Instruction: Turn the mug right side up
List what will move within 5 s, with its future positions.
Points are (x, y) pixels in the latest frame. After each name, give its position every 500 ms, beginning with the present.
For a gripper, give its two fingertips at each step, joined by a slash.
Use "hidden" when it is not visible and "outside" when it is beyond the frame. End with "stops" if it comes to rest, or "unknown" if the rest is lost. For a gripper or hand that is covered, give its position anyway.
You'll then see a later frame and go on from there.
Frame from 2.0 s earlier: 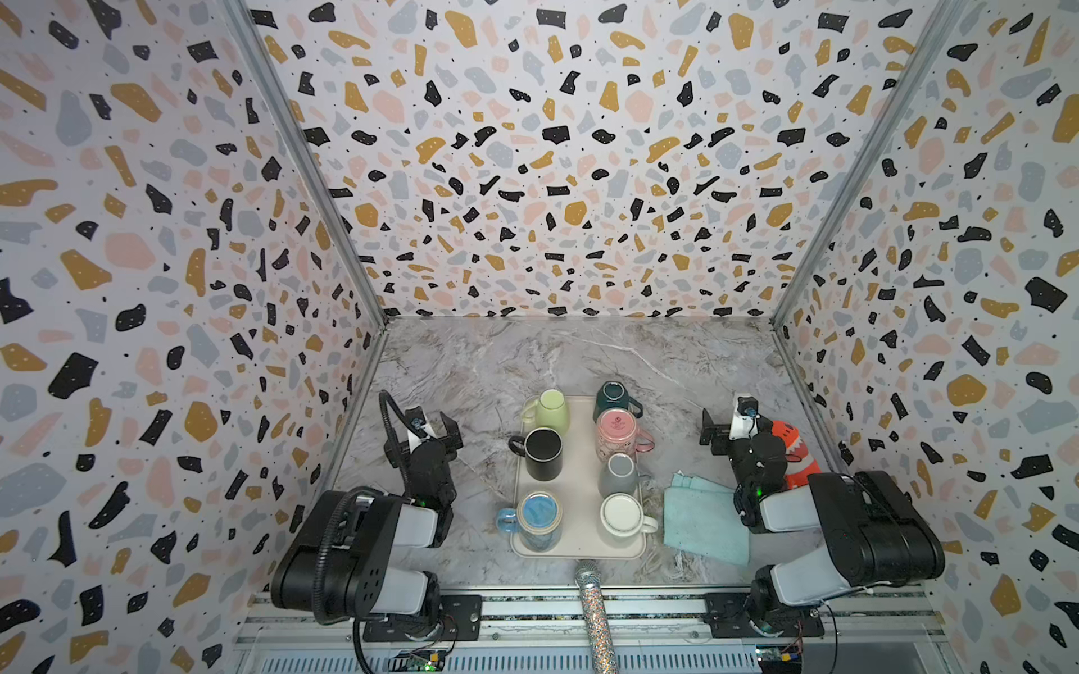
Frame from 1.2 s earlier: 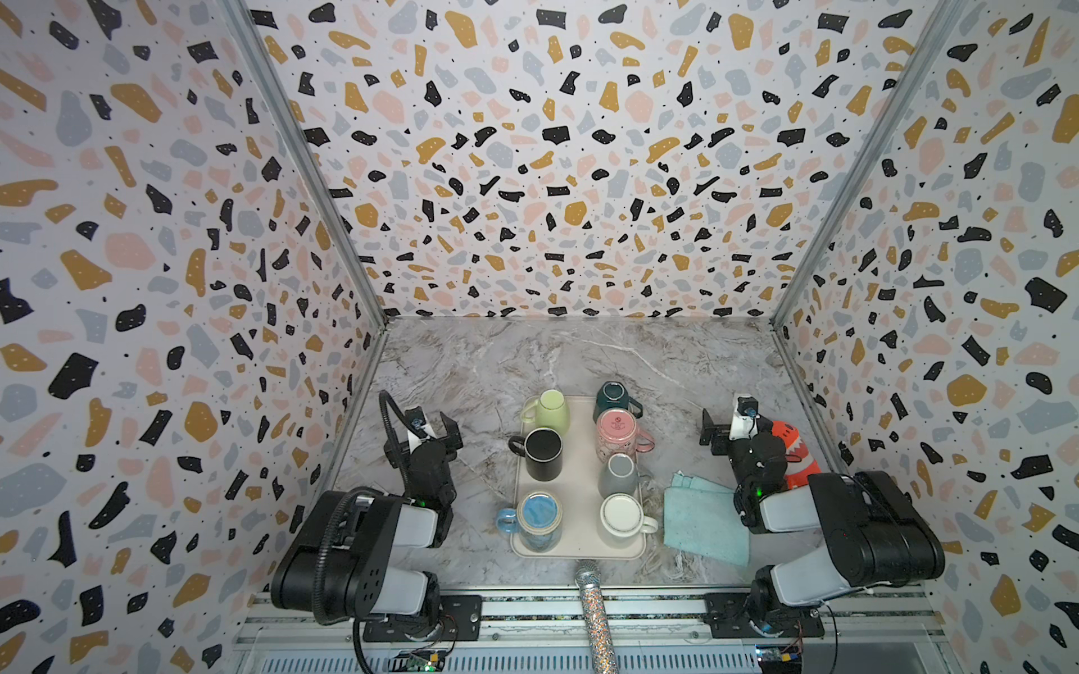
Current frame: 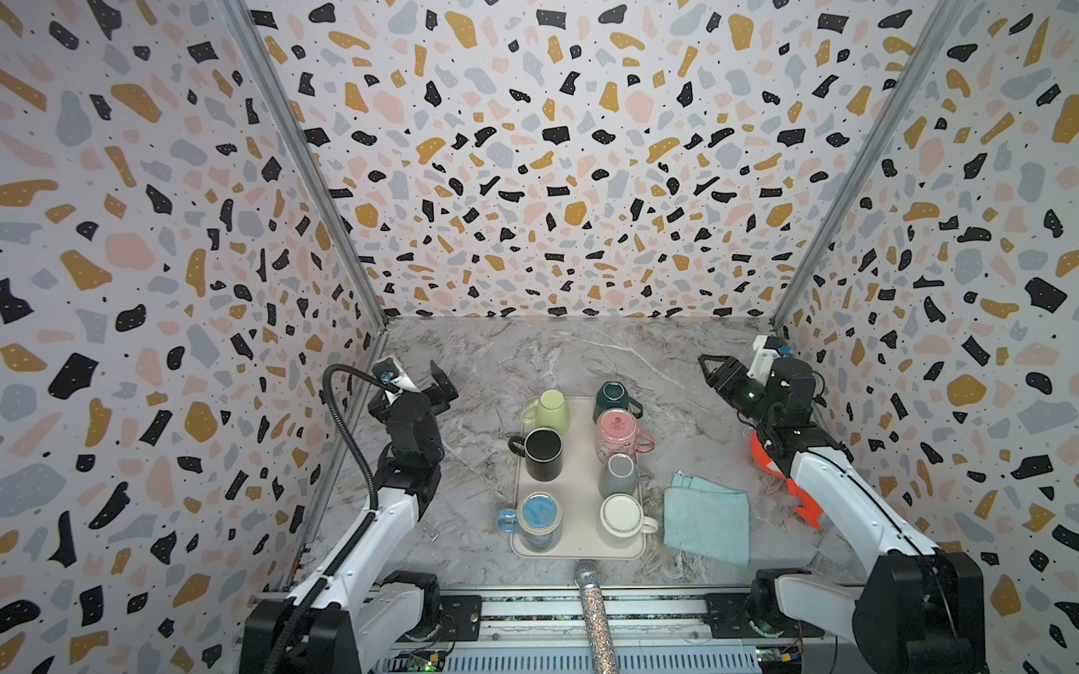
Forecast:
dark teal mug: (615, 401) (615, 401) (615, 401) (615, 401) (615, 401) (615, 401) (615, 401) (615, 402) (613, 399) (612, 392) (619, 369)
robot's right gripper: (702, 357)/(714, 370) (674, 388)/(669, 409) (652, 399)/(646, 422) (644, 392)/(638, 412) (639, 392)/(634, 412) (636, 388)/(631, 405) (633, 388)/(629, 401) (626, 387)/(625, 391) (622, 377)/(621, 380) (618, 372)/(617, 375) (627, 344)/(626, 346)

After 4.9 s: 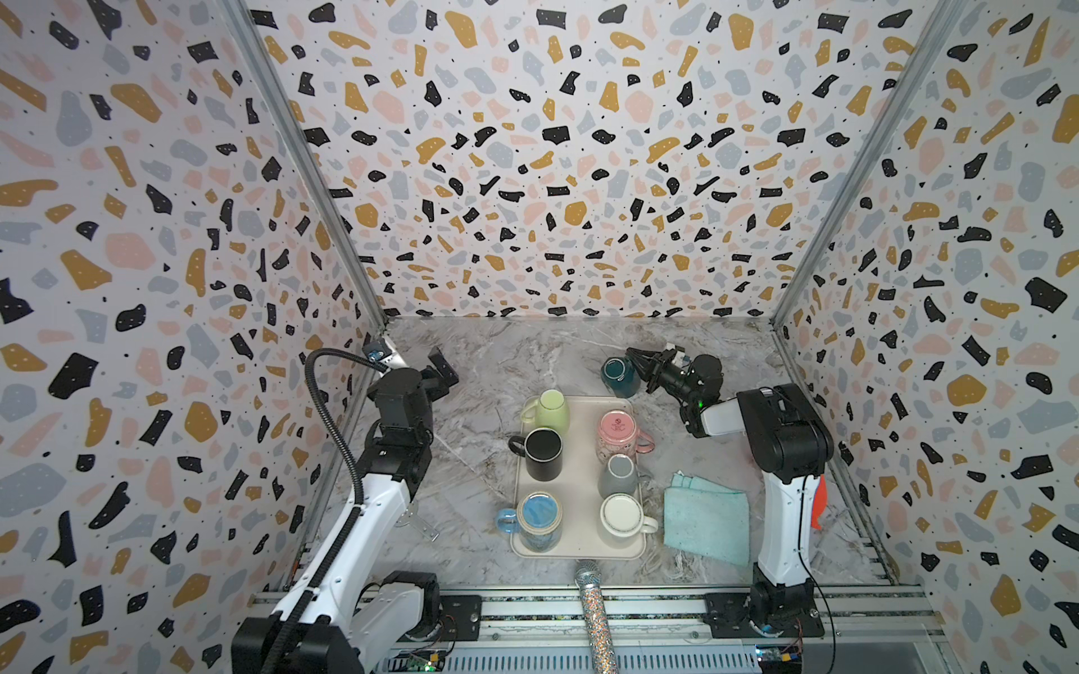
dark teal mug: (620, 376) (612, 344) (606, 350) (600, 356) (597, 356) (595, 354) (593, 352) (592, 352) (591, 351) (588, 346) (573, 342)
robot's left gripper: (391, 373)/(435, 350) (414, 337)/(456, 322) (472, 308)/(507, 309) (518, 321)/(547, 334) (537, 335)/(563, 357) (551, 346)/(575, 369) (555, 358)/(574, 377) (559, 359)/(573, 374) (568, 368)/(571, 372) (568, 366)/(571, 369) (553, 359)/(557, 362)
robot's right gripper: (627, 349)/(627, 351) (611, 315)/(611, 316) (581, 361)/(583, 359) (572, 386)/(573, 383) (576, 368)/(577, 365) (574, 367)/(575, 364) (570, 372)/(571, 370) (567, 371)/(568, 369) (565, 371)/(566, 369) (566, 370)/(568, 366) (577, 363)/(586, 351)

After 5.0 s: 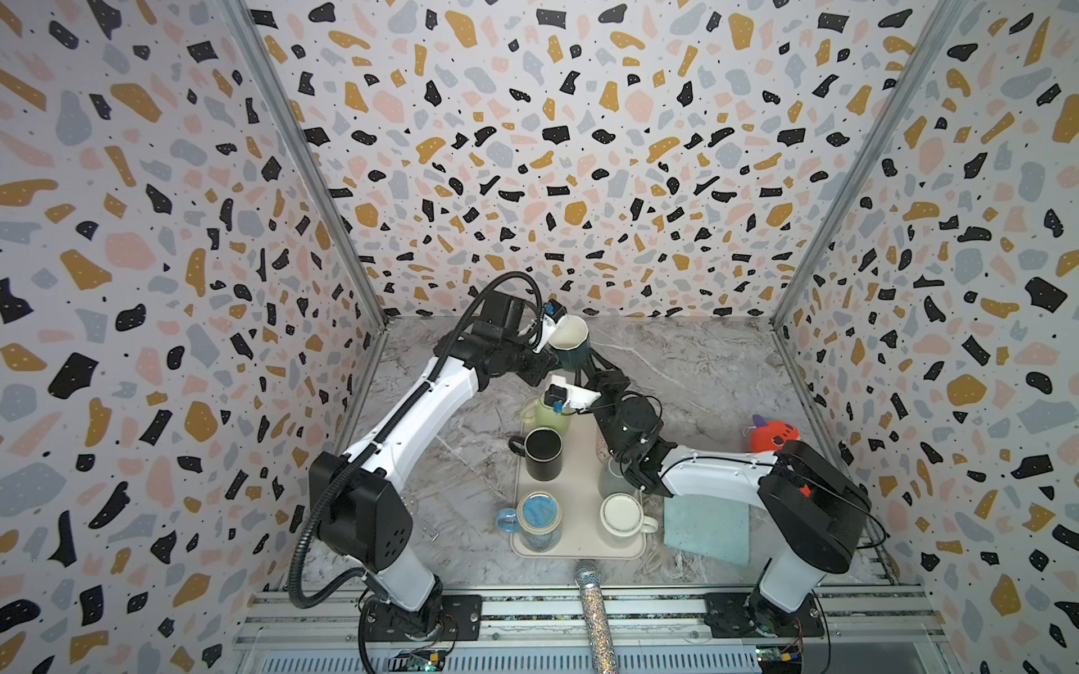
dark teal mug: (572, 342) (514, 335) (501, 345) (489, 354) stops
robot's left gripper: (552, 359)/(555, 362) (506, 353)/(511, 354) (491, 363)/(496, 364) (485, 374)/(489, 375) (483, 377)/(488, 377) (480, 376)/(484, 377) (480, 373)/(485, 373) (475, 373)/(491, 374) (469, 375)/(492, 376) (489, 378)/(511, 372) (511, 384)/(519, 364)
robot's right gripper: (580, 361)/(590, 349) (618, 349)/(634, 338) (635, 362)/(654, 352) (650, 364)/(670, 355) (647, 369)/(667, 360) (646, 370)/(666, 361) (644, 371)/(665, 362) stops

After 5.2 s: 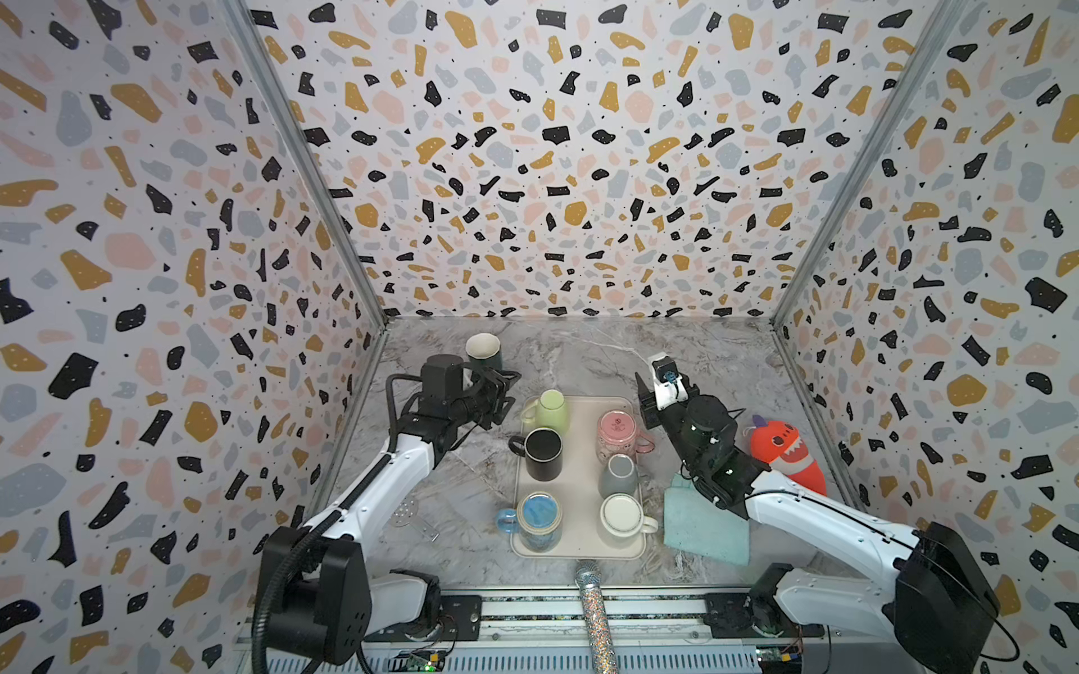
light green mug: (550, 411) (550, 411) (550, 411) (550, 411) (551, 411) (550, 417) (550, 418) (553, 403) (556, 384) (547, 362) (535, 354)
robot's left gripper: (513, 397)/(518, 375) (520, 418)/(520, 395) (525, 421)/(523, 401) (528, 419)/(526, 400) (536, 416)/(535, 398) (539, 414)/(538, 403) (544, 402)/(543, 400) (549, 376)/(549, 374) (555, 358)/(555, 356) (552, 334)/(553, 333) (553, 351)/(555, 351)
robot's right gripper: (637, 374)/(660, 365) (636, 374)/(659, 365) (634, 371)/(658, 362) (634, 372)/(657, 363) (636, 371)/(660, 362) (638, 371)/(661, 362) (638, 371)/(662, 362) (639, 371)/(663, 362) (639, 372)/(662, 363) (629, 366)/(652, 356) (609, 349)/(631, 335)

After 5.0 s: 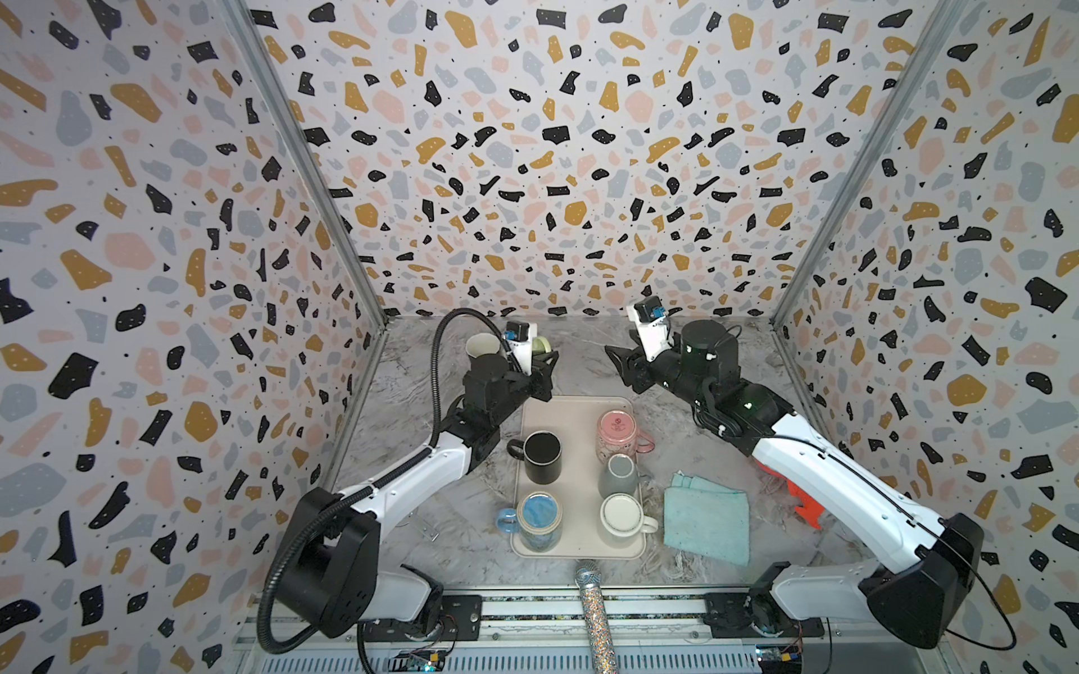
light green mug: (534, 354) (529, 384) (526, 395) (533, 400) (536, 404) (533, 404) (533, 404) (532, 404) (531, 402) (536, 387) (548, 365)
robot's left gripper: (555, 353)/(557, 353) (559, 394)/(562, 396) (561, 406)/(563, 407) (567, 410)/(569, 412) (567, 414)/(569, 415) (566, 413)/(567, 414) (565, 413)/(567, 414) (565, 413)/(566, 414) (562, 412)/(564, 414) (556, 407)/(567, 415) (535, 387)/(555, 394)
robot's right gripper: (608, 347)/(630, 334) (592, 358)/(612, 342) (570, 376)/(588, 354) (561, 390)/(576, 367) (562, 399)/(574, 378) (557, 409)/(565, 389) (556, 417)/(562, 400) (557, 413)/(558, 410) (554, 412)/(556, 408) (555, 400)/(557, 396) (568, 374)/(572, 371)

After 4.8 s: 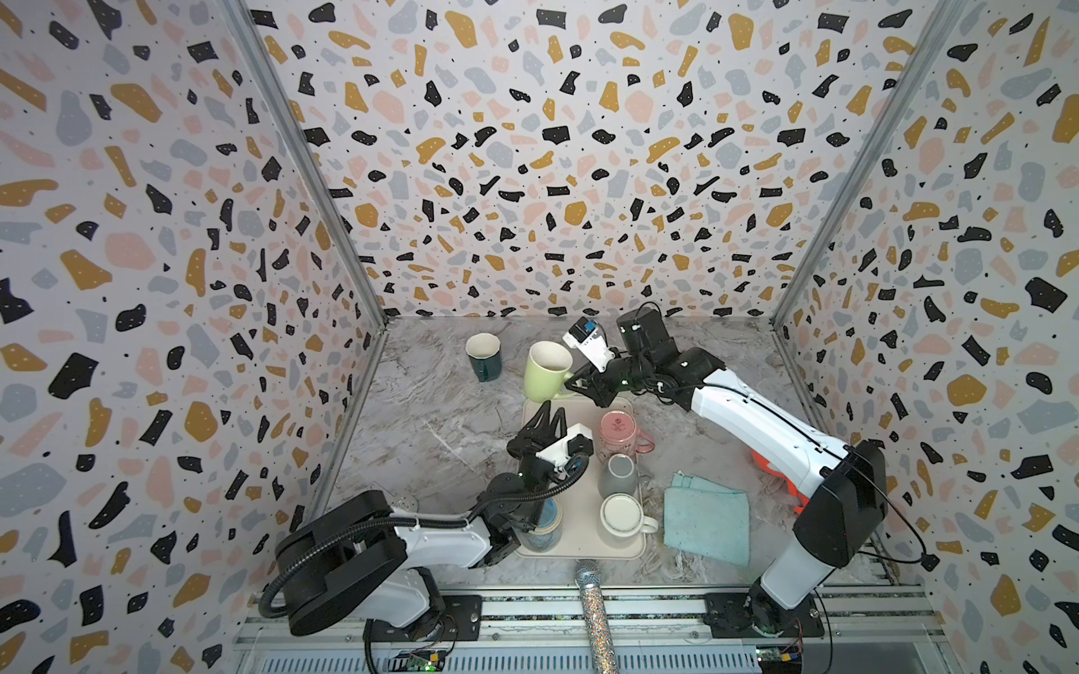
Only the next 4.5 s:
light green mug: (546, 371) (550, 355) (538, 360) (531, 364) (526, 363) stops
robot's left gripper: (549, 402)/(562, 409) (484, 354)/(511, 355) (467, 357)/(492, 355) (466, 359)/(490, 357) stops
robot's right gripper: (565, 385)/(568, 382) (563, 364)/(567, 361) (550, 375)/(553, 372) (541, 375)/(544, 372) (536, 373)/(539, 370) (530, 372)/(534, 370) (526, 374)/(530, 370) (521, 372)/(532, 363) (528, 384)/(540, 375) (531, 391)/(544, 382)

